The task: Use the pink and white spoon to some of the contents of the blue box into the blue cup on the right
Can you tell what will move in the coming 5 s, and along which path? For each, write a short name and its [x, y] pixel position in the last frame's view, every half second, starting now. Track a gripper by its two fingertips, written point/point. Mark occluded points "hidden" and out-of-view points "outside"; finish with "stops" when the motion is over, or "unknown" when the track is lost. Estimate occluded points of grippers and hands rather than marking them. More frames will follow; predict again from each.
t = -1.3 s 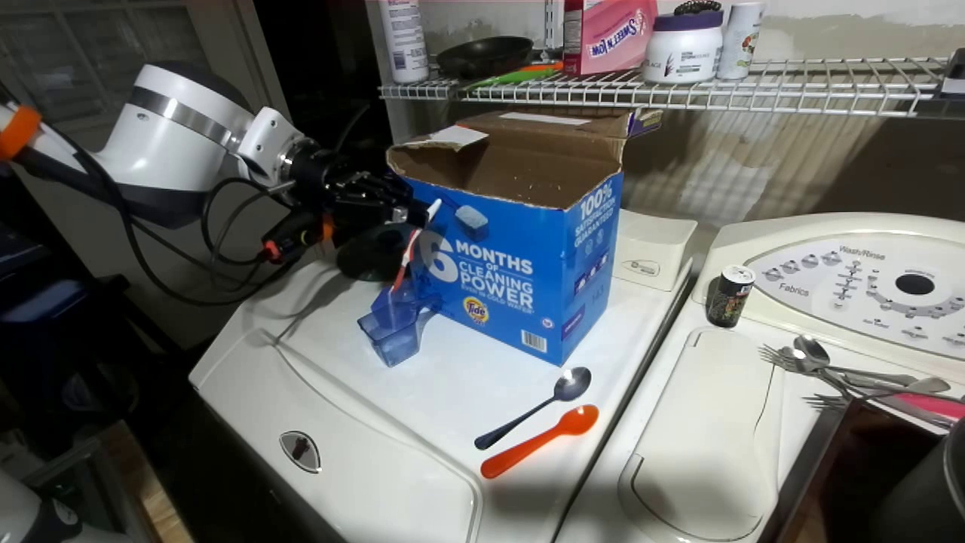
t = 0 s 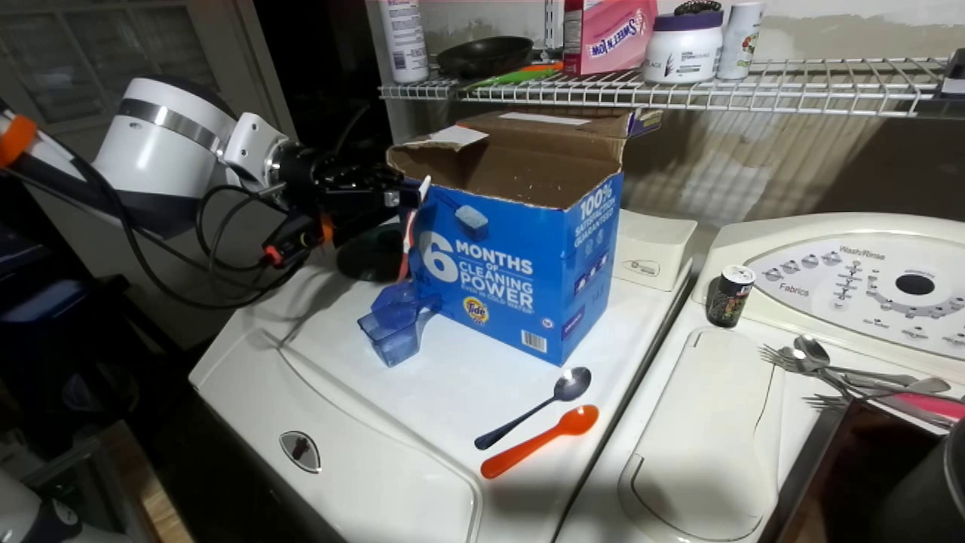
pink and white spoon: [412, 228] [424, 257] [430, 290] [433, 314] [446, 328] [459, 347] [460, 366] [456, 382] stops
gripper: [419, 196]/[425, 192] [441, 226]/[447, 221] [455, 281]/[462, 274] [458, 313]/[465, 305] [474, 332]/[482, 324] [488, 359]/[496, 350] [491, 377]/[497, 369] [487, 392]/[492, 384] [486, 400]/[492, 392] [482, 411]/[497, 389] [499, 382]/[525, 339]

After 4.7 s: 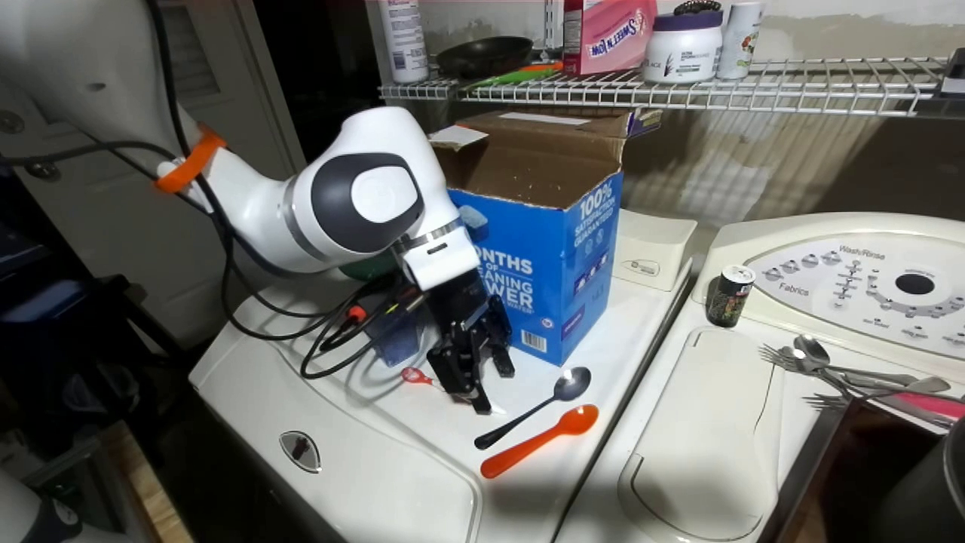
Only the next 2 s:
gripper: [485, 408]/[507, 375] [511, 346]/[534, 304] [512, 251]/[524, 221] [485, 209]/[476, 183] [448, 216]/[432, 201]

